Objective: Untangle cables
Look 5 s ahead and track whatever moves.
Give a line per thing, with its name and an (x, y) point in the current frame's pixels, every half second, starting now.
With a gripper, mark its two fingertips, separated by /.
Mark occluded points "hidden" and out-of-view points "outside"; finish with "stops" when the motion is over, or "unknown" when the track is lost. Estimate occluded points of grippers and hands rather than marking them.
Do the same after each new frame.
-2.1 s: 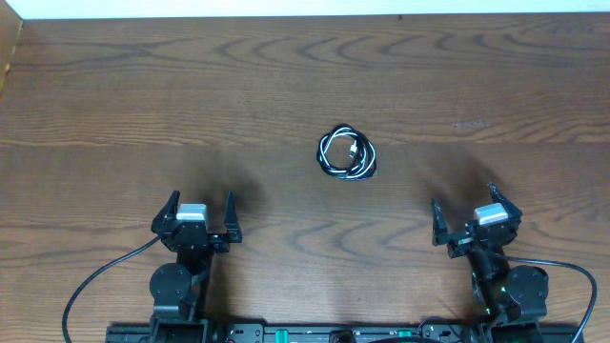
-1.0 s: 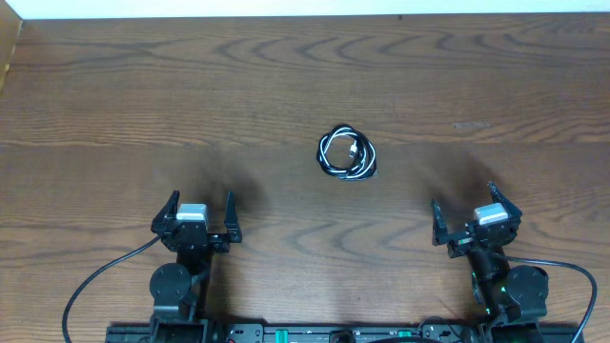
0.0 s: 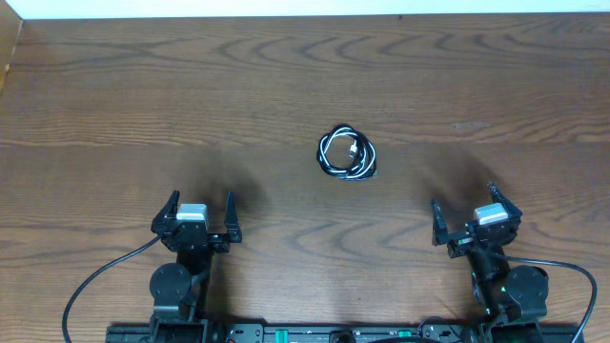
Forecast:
black cable: (347, 153) (347, 153) (347, 153) (347, 153) (347, 153) (347, 153) (347, 153) (347, 153) (345, 152) (332, 128) (301, 68)
white cable: (348, 153) (348, 153) (348, 153) (348, 153) (348, 153) (348, 153) (348, 153) (348, 153) (346, 153) (332, 128) (299, 69)
robot's left gripper: (181, 195)/(230, 195) (182, 194)/(232, 195) (186, 191)/(236, 195) (201, 166)/(250, 173) (228, 146)/(275, 155) (268, 111)/(303, 122) (290, 128)/(315, 138) (301, 135)/(323, 143) (320, 140)/(329, 143) (317, 136)/(318, 136) (304, 82)/(306, 82)
robot's right gripper: (433, 201)/(486, 187) (433, 201)/(486, 187) (433, 200)/(485, 187) (428, 202)/(477, 188) (434, 173)/(485, 162) (419, 153)/(465, 142) (412, 160)/(453, 151) (412, 160)/(453, 152) (413, 161)/(452, 153) (415, 155)/(450, 150) (391, 114)/(416, 113)

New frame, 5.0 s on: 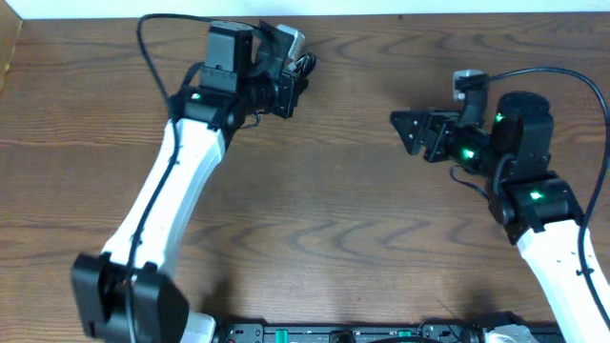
black cable: (301, 68) (330, 101) (339, 103) (347, 110) (368, 132) (390, 145) (383, 140) (382, 136) (384, 137) (383, 137) (368, 128)
white cable: (299, 69) (328, 103) (337, 105) (345, 113) (367, 136) (385, 147) (378, 143) (377, 142) (380, 143) (378, 143) (364, 131)
robot's left gripper: (304, 82)/(306, 82) (324, 82)/(325, 82) (340, 86)/(342, 86) (349, 90)/(350, 90) (360, 97)/(361, 97) (325, 86)/(335, 86) (346, 112)/(360, 118) (366, 126)/(380, 133) (378, 119)/(392, 126) (380, 123)/(390, 127) (384, 125)/(385, 125)
robot's right gripper: (391, 114)/(416, 113) (361, 104)/(380, 111) (340, 110)/(356, 118) (340, 116)/(353, 124) (365, 140)/(376, 144) (384, 150)/(385, 151) (357, 140)/(360, 140) (356, 141)/(358, 142) (357, 142)/(359, 142) (357, 142)/(360, 142) (361, 138)/(366, 139)

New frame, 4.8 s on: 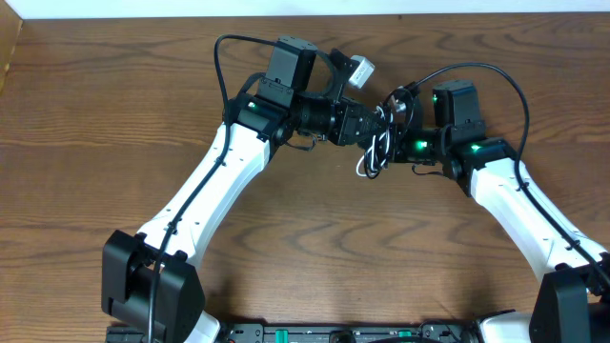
black cable: (381, 137) (348, 113) (334, 106) (323, 102) (328, 107) (334, 114) (338, 139) (319, 153) (307, 161) stops
white cable: (376, 143) (346, 114) (330, 110) (317, 108) (323, 114) (328, 127) (334, 138) (322, 153) (314, 162) stops
robot's left gripper: (384, 125)/(386, 126) (355, 104)/(356, 104) (336, 94)/(337, 94) (320, 93)/(321, 92) (325, 97)/(326, 97) (340, 111)/(341, 111) (336, 116)/(338, 116) (339, 118)/(340, 118) (273, 109)/(277, 108) (278, 132)/(289, 133) (296, 150)/(307, 153)
robot's right gripper: (359, 141)/(362, 141) (368, 129)/(385, 133) (358, 110)/(368, 109) (341, 103)/(349, 105) (316, 116)/(333, 118) (332, 120)/(347, 122) (342, 109)/(354, 108) (348, 133)/(363, 134) (371, 133)/(390, 138) (372, 138)/(393, 142) (373, 138)/(395, 141)

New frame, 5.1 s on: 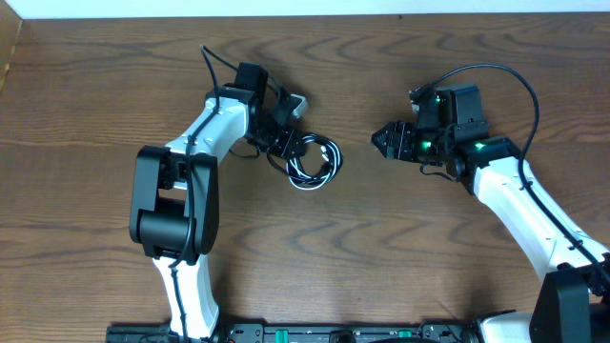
black cable: (307, 161) (307, 161) (305, 147) (301, 111) (314, 98) (331, 100) (358, 113) (379, 139) (373, 131) (368, 130) (373, 117)
white cable: (314, 162) (314, 162) (311, 149) (305, 118) (315, 103) (328, 101) (352, 106) (373, 130) (373, 132) (369, 131) (374, 119)
robot's left gripper: (294, 149)/(305, 153) (291, 147)/(302, 151) (299, 152)/(302, 153) (291, 118)/(293, 118) (306, 85)/(307, 85) (325, 78)/(326, 79) (345, 69)/(345, 69) (326, 85)/(328, 85) (302, 95)/(338, 94) (326, 112)/(349, 113) (335, 118)/(350, 119)
robot's right gripper: (373, 138)/(395, 141) (374, 137)/(395, 141) (374, 137)/(395, 141) (366, 124)/(381, 125) (350, 115)/(360, 113) (336, 120)/(348, 119) (370, 127)/(386, 132) (393, 141)/(393, 141) (388, 129)/(388, 129) (385, 126)/(385, 126) (391, 111)/(391, 111)

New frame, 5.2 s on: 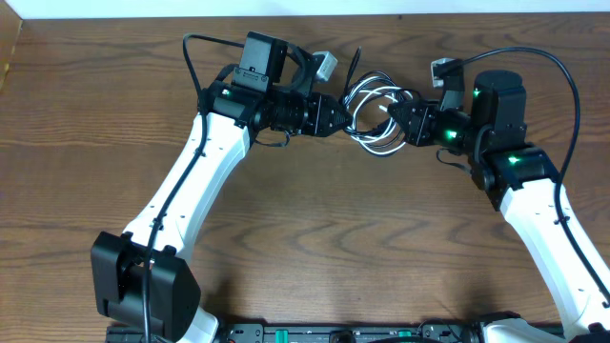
black cable: (376, 111) (376, 123) (317, 131) (330, 117) (366, 133) (418, 152) (442, 145) (442, 144) (432, 145) (389, 151) (368, 146)
white cable: (376, 114) (377, 125) (317, 130) (335, 120) (369, 135) (421, 154) (442, 148) (442, 147) (433, 147) (389, 151) (360, 146)
robot's left gripper: (343, 120)/(351, 120) (346, 111)/(348, 111) (299, 105)/(301, 105) (310, 95)/(311, 95) (338, 94)/(339, 94) (315, 82)/(316, 82) (302, 104)/(309, 104) (289, 105)/(298, 104) (288, 105)/(299, 105) (286, 111)/(303, 111) (304, 117)/(333, 124)
robot's right gripper: (391, 107)/(391, 107) (401, 129)/(401, 129) (436, 141)/(442, 143) (379, 118)/(397, 117) (364, 125)/(380, 125) (436, 140)/(448, 143) (418, 139)/(433, 142) (415, 155)/(428, 153) (410, 159)/(410, 159) (367, 135)/(367, 135) (372, 111)/(372, 111)

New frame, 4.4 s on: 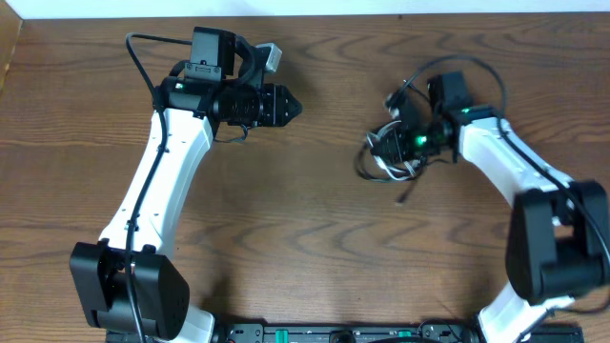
black cable: (393, 152) (372, 147) (351, 143) (350, 143) (349, 144) (339, 136) (307, 105) (331, 108) (333, 108) (323, 111) (333, 116)
white cable: (395, 152) (366, 147) (337, 141) (337, 142) (337, 142) (331, 134) (309, 100) (334, 101) (332, 105) (321, 105) (336, 111)
robot's left gripper: (285, 110)/(300, 109) (305, 117)/(333, 123) (292, 116)/(323, 126) (307, 122)/(331, 134) (325, 133)/(340, 141) (327, 134)/(329, 135) (318, 75)/(320, 76) (337, 77)/(338, 78) (332, 74)/(333, 75) (328, 75)/(329, 75) (339, 81)/(340, 81)
robot's right gripper: (370, 147)/(370, 147) (366, 117)/(366, 117) (405, 108)/(414, 109) (416, 114)/(430, 115) (418, 116)/(433, 117) (420, 114)/(437, 116) (393, 107)/(408, 107) (358, 112)/(375, 112) (406, 136)/(421, 141) (363, 109)/(384, 104) (380, 111)/(401, 111)

